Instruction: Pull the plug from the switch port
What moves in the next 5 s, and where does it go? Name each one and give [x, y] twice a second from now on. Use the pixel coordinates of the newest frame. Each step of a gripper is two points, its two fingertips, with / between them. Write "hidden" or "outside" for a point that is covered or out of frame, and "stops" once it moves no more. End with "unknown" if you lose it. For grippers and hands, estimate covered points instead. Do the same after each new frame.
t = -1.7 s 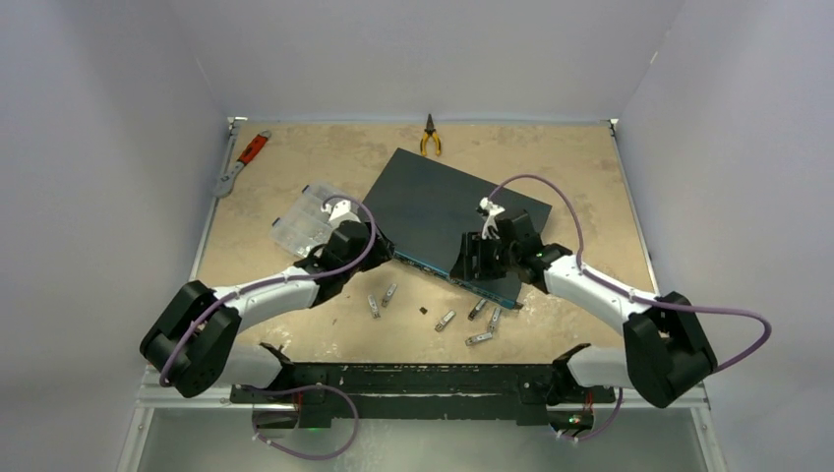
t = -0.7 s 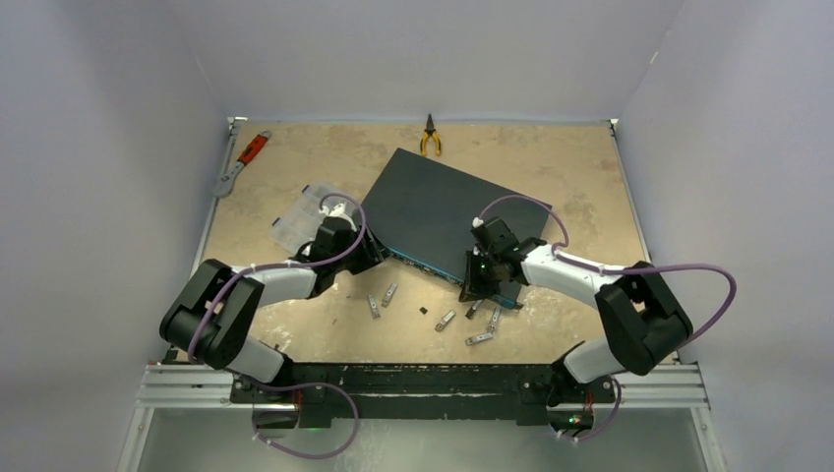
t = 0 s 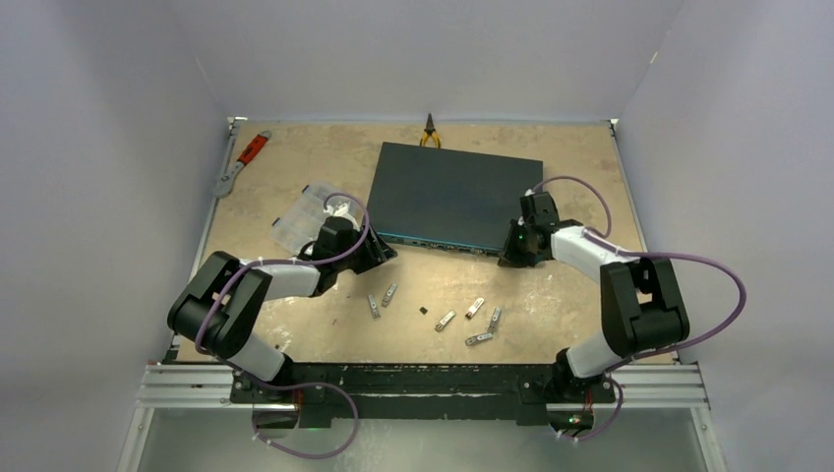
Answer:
robot's left gripper: [381, 259]/[394, 253] [380, 261]/[393, 255] [379, 259]/[393, 254] [379, 259]/[393, 254] [372, 237]/[388, 232] [367, 233]/[385, 229] [366, 236]/[384, 232] [366, 239]/[384, 235] [366, 239]/[384, 235] [368, 244]/[386, 240] [373, 252]/[391, 249]
robot's right gripper: [502, 261]/[502, 261] [515, 251]/[515, 251] [494, 251]/[506, 260] [495, 254]/[503, 266] [495, 249]/[499, 256] [495, 244]/[498, 249] [496, 243]/[498, 249] [491, 249]/[491, 255] [491, 246]/[491, 253] [492, 242]/[492, 248] [462, 236]/[470, 242]

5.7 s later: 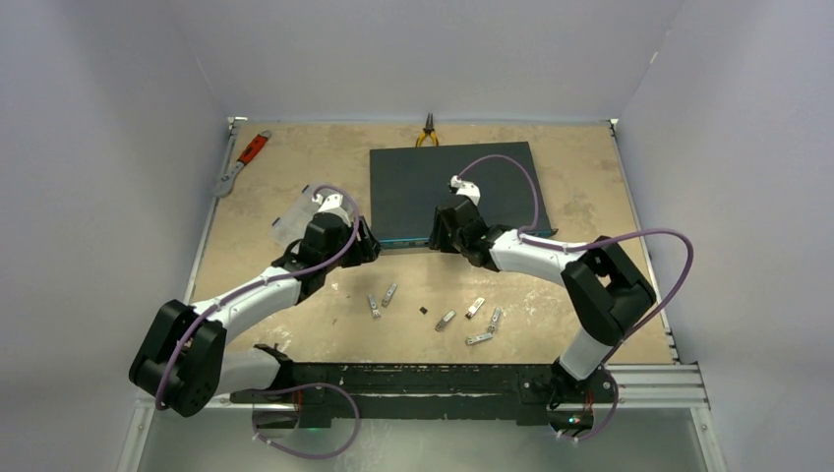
robot's right gripper: [433, 237]/[447, 238] [448, 245]/[462, 246] [439, 242]/[453, 242] [442, 242]/[450, 242] [449, 241]/[449, 241] [448, 234]/[454, 234] [445, 234]/[455, 234] [449, 242]/[460, 242] [446, 242]/[457, 243] stops

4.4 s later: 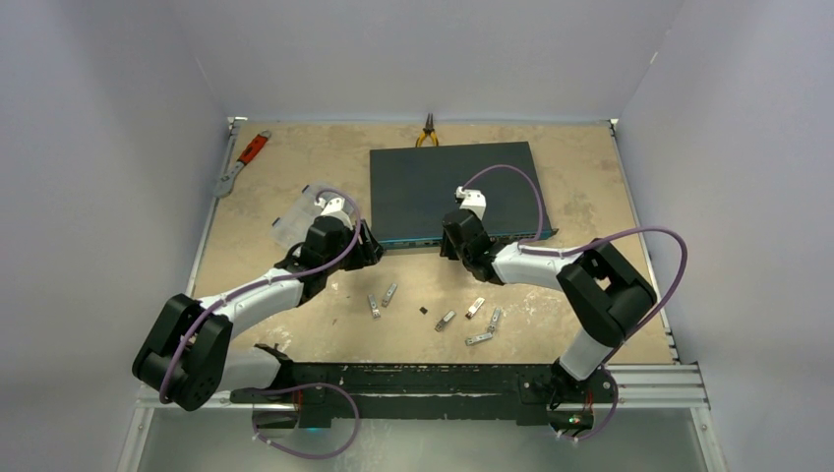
robot's left gripper: [365, 253]/[383, 250] [365, 253]/[383, 250] [365, 254]/[383, 250] [366, 254]/[384, 251] [370, 254]/[387, 251] [398, 270]/[414, 268] [420, 257]/[436, 257] [421, 257]/[437, 257] [417, 267]/[431, 263] [424, 265]/[429, 259] [430, 263]/[432, 257]
robot's right gripper: [444, 240]/[455, 241] [443, 239]/[453, 239] [449, 238]/[449, 238] [449, 239]/[449, 239] [448, 244]/[448, 244] [439, 246]/[452, 248] [456, 246]/[467, 251] [455, 256]/[466, 261] [451, 261]/[459, 267] [457, 252]/[466, 258] [516, 203]/[535, 215]

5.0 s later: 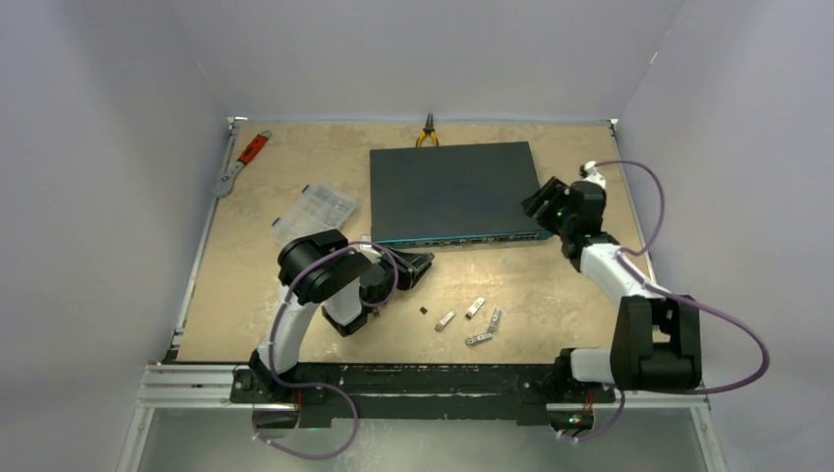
robot's left gripper: [430, 262]/[432, 256] [431, 252]/[433, 247] [436, 244]/[437, 241] [436, 246]/[438, 242] [437, 249]/[439, 246] [447, 265]/[449, 260] [442, 255]/[444, 249] [440, 250]/[442, 245] stops
robot's right gripper: [525, 201]/[544, 213] [544, 216]/[562, 230] [543, 216]/[561, 230] [543, 215]/[561, 229] [544, 215]/[562, 229] [541, 215]/[557, 227] [541, 213]/[552, 221] stops

